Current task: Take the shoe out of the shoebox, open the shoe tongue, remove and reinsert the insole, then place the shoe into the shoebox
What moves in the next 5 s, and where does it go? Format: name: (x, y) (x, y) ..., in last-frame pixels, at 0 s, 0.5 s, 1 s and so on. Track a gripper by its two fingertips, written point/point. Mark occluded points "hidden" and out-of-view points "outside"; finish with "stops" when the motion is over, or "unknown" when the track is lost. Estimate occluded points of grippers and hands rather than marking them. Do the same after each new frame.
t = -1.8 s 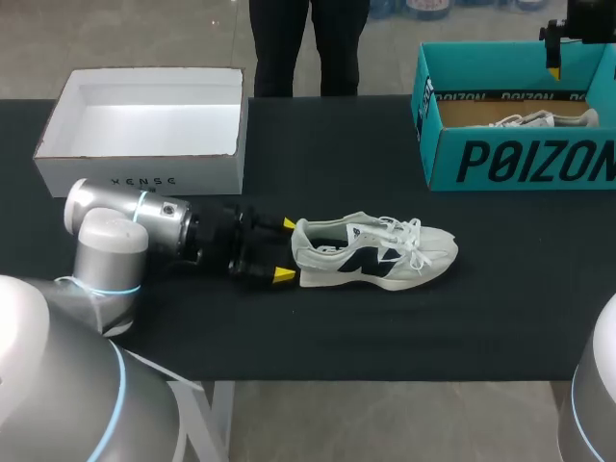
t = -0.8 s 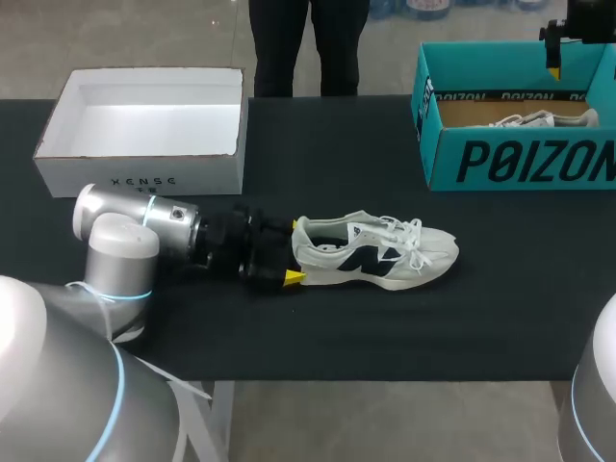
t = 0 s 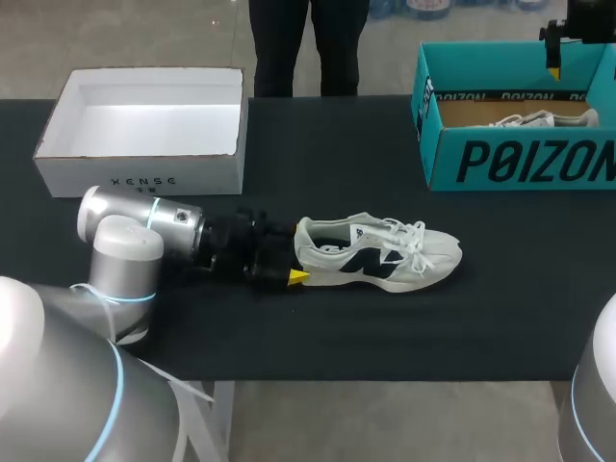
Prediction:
robot's right gripper: (561, 76)/(613, 76) (560, 79)/(613, 79) (497, 118)/(550, 115) (478, 132)/(532, 127) (477, 135)/(531, 130) (434, 191)/(490, 189) (383, 221)/(439, 214) (349, 219)/(402, 213) (331, 229)/(380, 224) (336, 234)/(384, 226) (342, 243)/(387, 234)

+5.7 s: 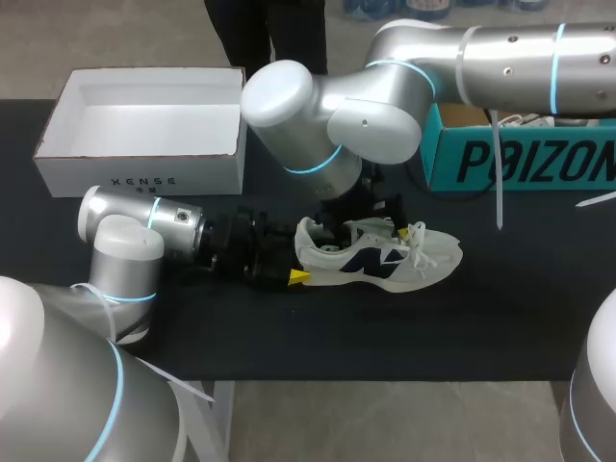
robot's right gripper: (356, 244)/(400, 235) (374, 238)/(395, 234) (392, 231)/(402, 229) (375, 230)/(407, 225) (383, 229)/(384, 228) (405, 224)/(406, 224) (418, 219)/(420, 219) (413, 215)/(431, 216) (391, 199)/(442, 188) (399, 213)/(437, 183) (381, 230)/(401, 191)

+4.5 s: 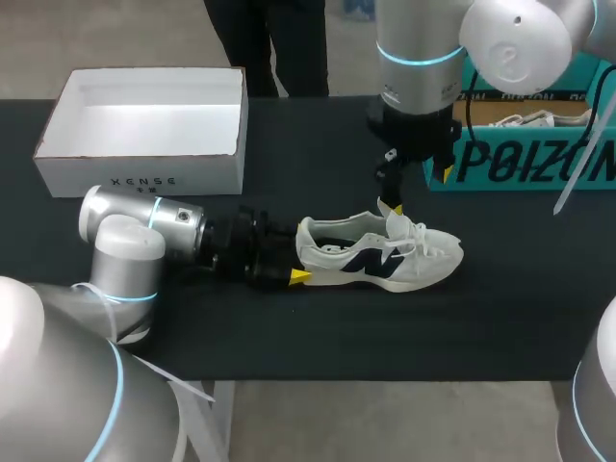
robot's right gripper: (399, 213)/(437, 183) (381, 230)/(401, 191) (391, 237)/(385, 197) (379, 231)/(372, 216) (351, 229)/(351, 229) (365, 232)/(365, 231) (361, 233)/(361, 233) (364, 239)/(364, 239) (367, 239)/(367, 237) (367, 248)/(366, 232) (362, 259)/(361, 249)

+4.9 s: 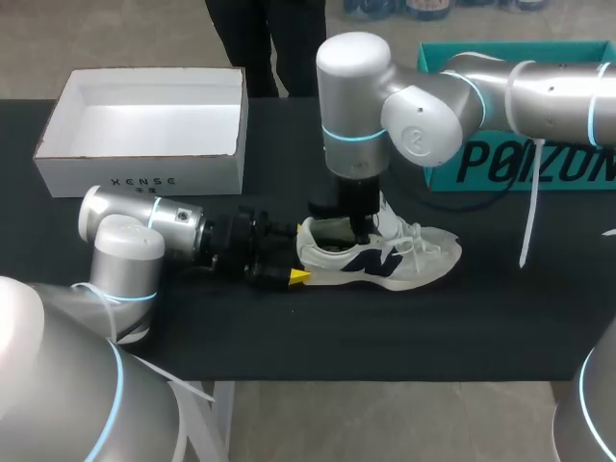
black insole with white logo: (375, 258) (375, 262) (376, 262) (377, 259) (378, 251) (379, 240) (363, 222) (342, 203) (336, 172) (338, 160) (325, 150)
robot's right gripper: (363, 261)/(361, 247) (364, 258)/(363, 257) (363, 262)/(363, 261) (365, 251)/(365, 251) (370, 240)/(370, 239) (377, 226)/(377, 225) (364, 220)/(364, 219) (330, 198)/(330, 197) (327, 145)/(327, 145) (334, 135)/(334, 134) (319, 135)/(319, 135)

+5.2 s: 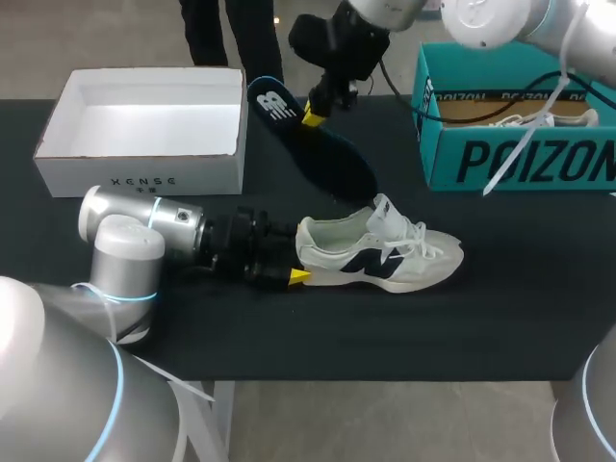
black insole with white logo: (316, 143) (321, 120) (325, 97) (323, 92) (342, 94) (362, 74) (382, 49) (393, 33) stops
robot's left gripper: (314, 244)/(310, 275) (314, 244)/(310, 275) (314, 244)/(310, 275) (314, 244)/(310, 275) (314, 244)/(310, 275) (314, 244)/(310, 275) (314, 244)/(310, 275) (314, 244)/(310, 275) (313, 244)/(309, 276) (306, 241)/(302, 280) (286, 219)/(275, 256)
robot's right gripper: (307, 123)/(307, 123) (303, 84)/(303, 83) (316, 76)/(316, 75) (316, 76)/(316, 75) (339, 57)/(339, 56) (388, 31)/(388, 31) outside outside stops

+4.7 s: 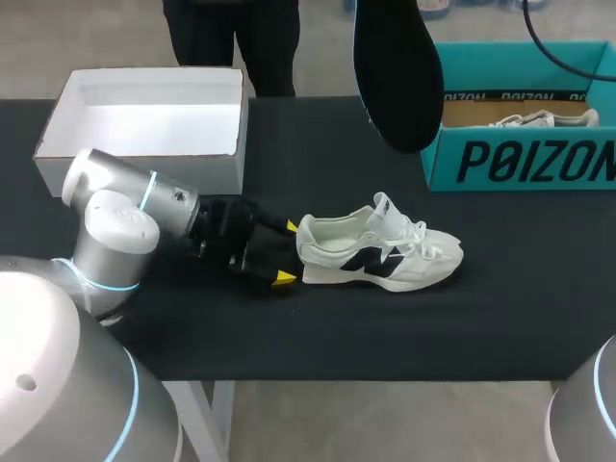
robot's left gripper: (300, 240)/(293, 278) (285, 214)/(272, 250) (287, 210)/(271, 243) (294, 196)/(278, 228) (295, 197)/(280, 229) (295, 197)/(279, 229) (303, 190)/(287, 223) (345, 183)/(331, 217) (352, 204)/(342, 237) (350, 221)/(346, 235) (353, 227)/(352, 229)

